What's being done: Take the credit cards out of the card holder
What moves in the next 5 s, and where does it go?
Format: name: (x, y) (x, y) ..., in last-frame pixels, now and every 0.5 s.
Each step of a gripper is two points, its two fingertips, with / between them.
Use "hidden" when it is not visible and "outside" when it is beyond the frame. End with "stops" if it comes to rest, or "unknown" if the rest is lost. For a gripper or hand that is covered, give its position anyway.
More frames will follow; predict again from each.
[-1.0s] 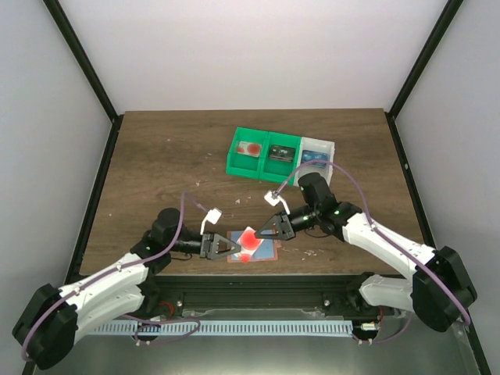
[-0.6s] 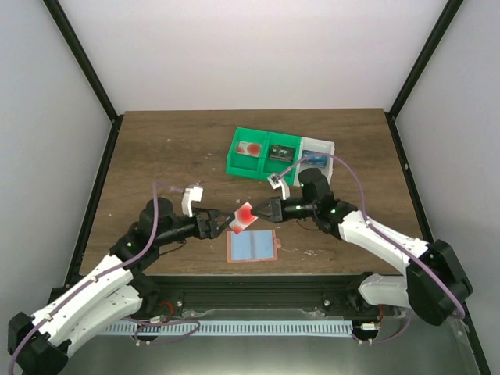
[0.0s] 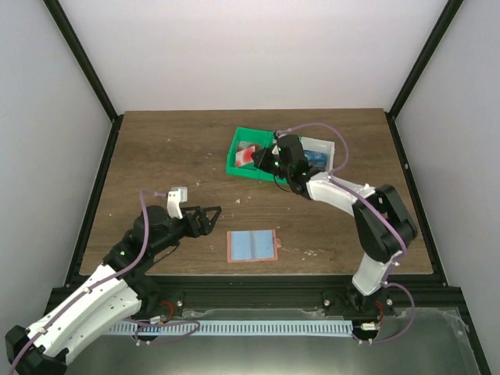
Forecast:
red and white credit card: (246, 156) (248, 145) (248, 145) (249, 148) stops
robot's left gripper: (199, 206)/(220, 208) (201, 210)/(220, 212) (202, 212)/(221, 213) (203, 213)/(222, 214) (206, 217)/(225, 217) (220, 236)/(232, 234) (228, 236)/(237, 234) (234, 243)/(239, 241) (237, 243)/(241, 241) (228, 241)/(236, 238) (236, 241)/(237, 241)
robot's right gripper: (254, 153)/(254, 153) (257, 140)/(257, 140) (254, 138)/(254, 138) (254, 136)/(256, 138) (250, 133)/(253, 135) (258, 154)/(264, 156) (258, 227)/(263, 227) (250, 248)/(254, 248) (247, 249)/(250, 249) stops

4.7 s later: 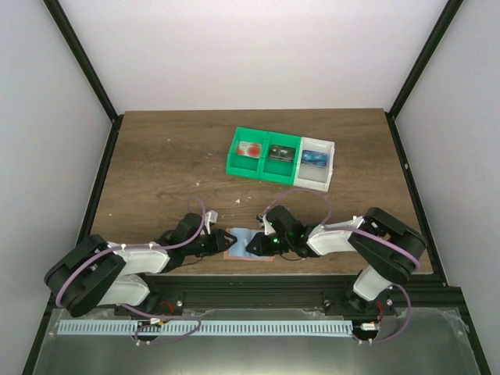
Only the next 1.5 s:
pink card holder with blue sleeves: (249, 245) (248, 244) (251, 236) (252, 230)
robot's left gripper: (230, 241)/(237, 239) (237, 241)/(237, 241) (230, 238)/(237, 235) (217, 221)/(237, 215)
robot's right gripper: (247, 248)/(249, 248) (246, 247)/(247, 247) (249, 240)/(250, 240) (247, 220)/(251, 220)

